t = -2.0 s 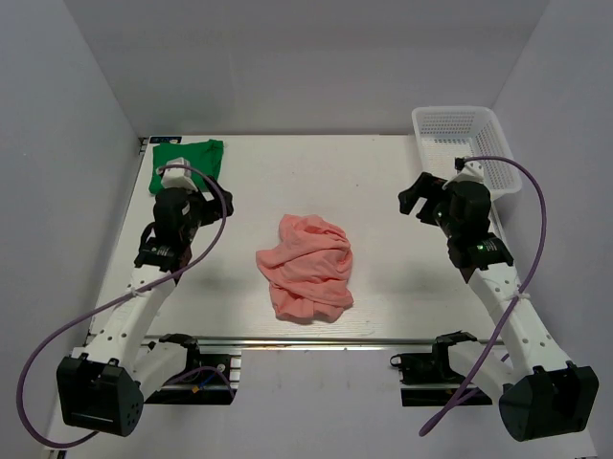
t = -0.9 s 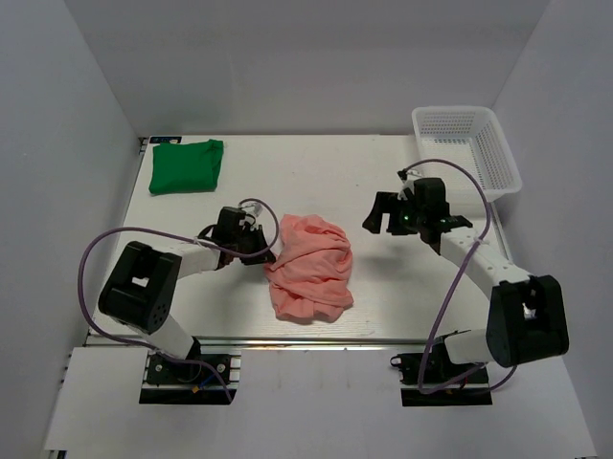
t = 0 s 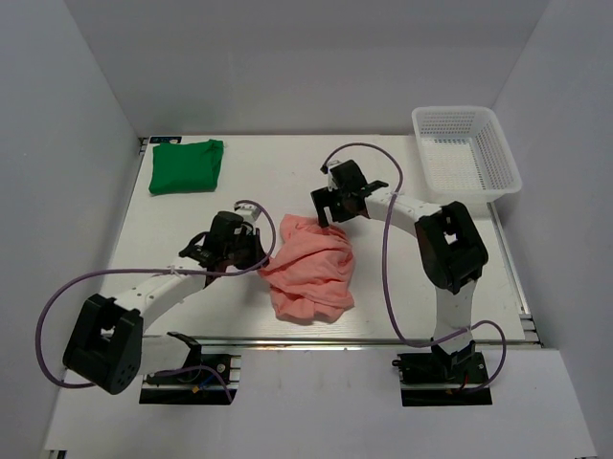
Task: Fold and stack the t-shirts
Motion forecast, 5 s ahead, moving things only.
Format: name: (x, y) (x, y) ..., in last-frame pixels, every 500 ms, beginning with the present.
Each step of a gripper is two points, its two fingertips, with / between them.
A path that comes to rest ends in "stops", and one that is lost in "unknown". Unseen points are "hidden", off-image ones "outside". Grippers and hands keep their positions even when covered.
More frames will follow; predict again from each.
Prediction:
salmon pink t-shirt: (310, 268) (311, 269) (322, 199) (337, 160) (358, 155) (362, 191) (350, 219) (348, 212) stops
robot's left gripper: (269, 260)/(269, 260) (267, 257)/(267, 257) (256, 194)/(256, 194) (192, 120)/(192, 120) (142, 118)/(142, 118) (177, 124)/(177, 124) (233, 225)/(233, 225) (220, 225)/(246, 215) (199, 240)/(227, 229) (208, 244)/(228, 236) (225, 234)/(225, 234)
robot's right gripper: (320, 223)/(344, 215) (324, 230)/(324, 230) (362, 159)/(362, 159) (425, 113)/(425, 113) (482, 101)/(482, 101) (454, 101)/(454, 101) (341, 179)/(368, 171) (353, 171)/(383, 169) (389, 234)/(419, 243) (406, 266)/(435, 279) (407, 278)/(435, 292)

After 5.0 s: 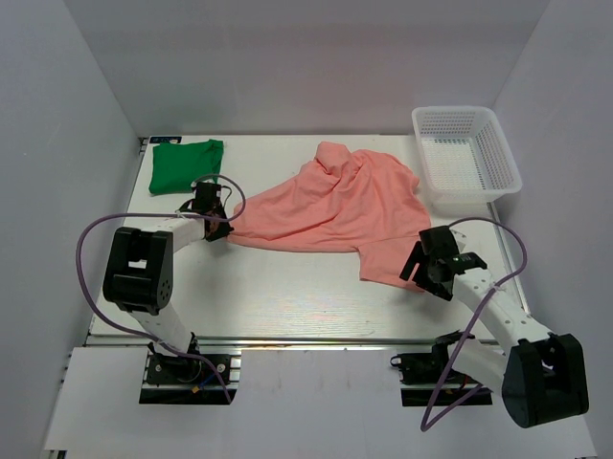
salmon pink t-shirt: (348, 212) (347, 210) (342, 198) (343, 184) (359, 203) (345, 253) (322, 271) (316, 274) stops
robot's left gripper: (225, 233)/(225, 233) (231, 233)/(231, 233) (223, 178)/(223, 178) (172, 113)/(172, 113) (75, 121)/(75, 121) (107, 133)/(107, 133) (199, 182)/(216, 176) (202, 191)/(229, 182) (221, 229)/(247, 220) (223, 236)/(248, 227) (221, 238)/(247, 229)
robot's right gripper: (407, 278)/(434, 292) (411, 280)/(412, 281) (439, 197)/(439, 197) (544, 101)/(544, 101) outside (599, 100)/(599, 100) (403, 147)/(404, 147) (366, 162)/(392, 163) (361, 190)/(382, 194) (357, 203)/(373, 208) (360, 195)/(360, 195)

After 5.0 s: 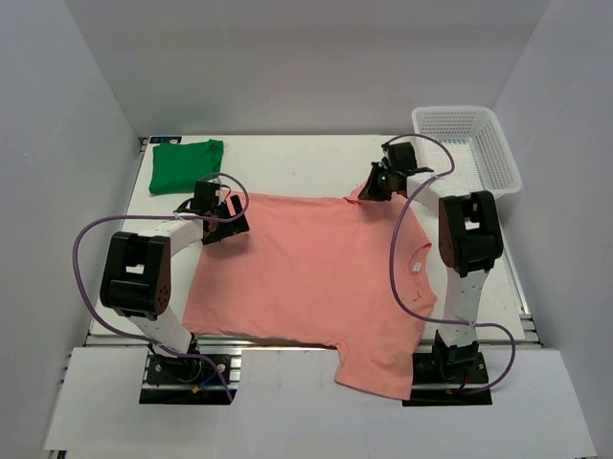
salmon pink t-shirt: (316, 274) (316, 274) (316, 274) (316, 274) (316, 273) (316, 271) (316, 271) (321, 248) (324, 233) stops
robot's left gripper: (222, 238)/(247, 229) (221, 237)/(247, 229) (221, 236)/(247, 228) (221, 236)/(247, 228) (221, 236)/(247, 228) (221, 235)/(247, 227) (210, 224)/(237, 216) (219, 213)/(245, 206) (224, 198)/(249, 191) (198, 214)/(227, 201) (195, 299)/(220, 281)
robot's right gripper: (360, 196)/(360, 196) (358, 206)/(369, 209) (359, 204)/(373, 208) (361, 200)/(361, 200) (352, 175)/(352, 175) (340, 179)/(362, 182) (375, 223)/(401, 229) (376, 209)/(402, 216) (376, 186)/(401, 190) (371, 204)/(400, 207) (387, 268)/(415, 277)

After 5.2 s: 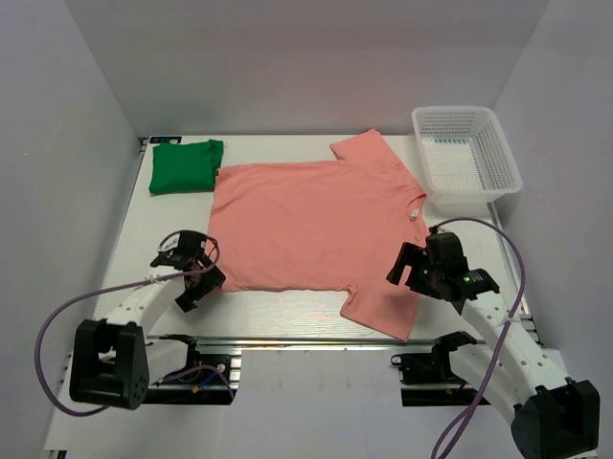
salmon pink t-shirt: (325, 230) (325, 230) (325, 230) (325, 230) (325, 230) (325, 230) (326, 231) (325, 228) (325, 218) (327, 207) (328, 205)
robot's left gripper: (195, 304)/(218, 285) (197, 295)/(207, 284) (204, 289)/(204, 289) (204, 289)/(204, 289) (211, 285)/(211, 285) (213, 284)/(213, 284) (213, 291)/(213, 291) (217, 266)/(217, 266) (221, 230)/(221, 230) (212, 211)/(212, 211) (213, 206)/(222, 198)
robot's right gripper: (388, 277)/(416, 286) (388, 282)/(415, 291) (387, 298)/(414, 310) (380, 316)/(408, 329) (377, 322)/(403, 334) (384, 319)/(384, 319) (394, 324)/(394, 324) (389, 291)/(389, 291) (404, 224)/(404, 224) (408, 193)/(408, 193) (388, 171)/(412, 180)

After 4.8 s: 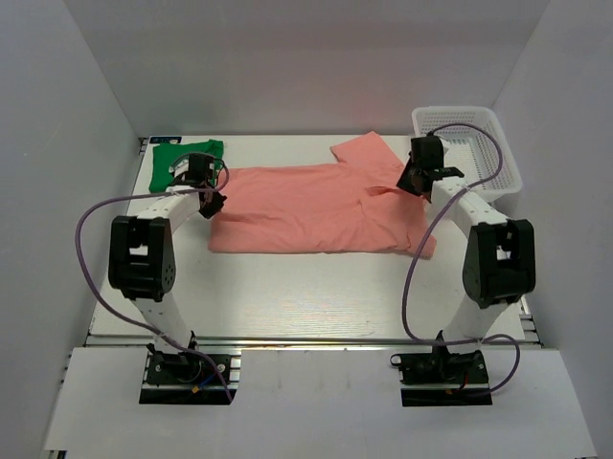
salmon pink t-shirt: (328, 205) (328, 205) (327, 208) (324, 232) (322, 255) stops
robot's left gripper: (217, 209)/(217, 209) (204, 207)/(226, 189) (232, 237)/(256, 224) (223, 268)/(248, 255) (204, 269)/(232, 253) (189, 237)/(213, 222) (198, 222)/(209, 215) (206, 217)/(206, 217) stops
robot's right gripper: (401, 183)/(409, 186) (380, 176)/(406, 185) (375, 224)/(399, 235) (382, 255)/(403, 272) (389, 254)/(414, 266) (374, 197)/(400, 203) (368, 176)/(394, 179) (358, 167)/(381, 169) (359, 166)/(375, 166) (365, 170)/(365, 170) (388, 179)/(388, 179)

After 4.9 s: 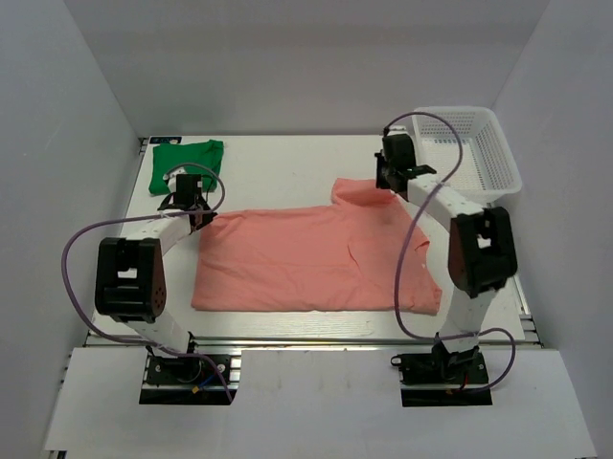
salmon pink t-shirt: (321, 255) (318, 268) (320, 272) (319, 274) (318, 274) (318, 274) (318, 274) (318, 274) (318, 274) (309, 251) (306, 238)
robot's left gripper: (206, 219)/(206, 219) (200, 228)/(200, 228) (199, 237)/(199, 237) (197, 246)/(197, 246) (177, 260)/(195, 243) (188, 237)/(213, 218) (219, 255)/(244, 243) (209, 273)/(234, 259) (208, 271)/(233, 257) (216, 275)/(240, 260) (264, 294)/(287, 288)
robot's right gripper: (383, 179)/(383, 179) (411, 213)/(411, 213) (418, 240)/(418, 240) (407, 288)/(407, 288) (407, 286)/(429, 304) (385, 266)/(409, 277) (375, 259)/(399, 268) (376, 267)/(401, 276) (375, 267)/(400, 275) (352, 220)/(376, 231) (314, 177)/(333, 184)

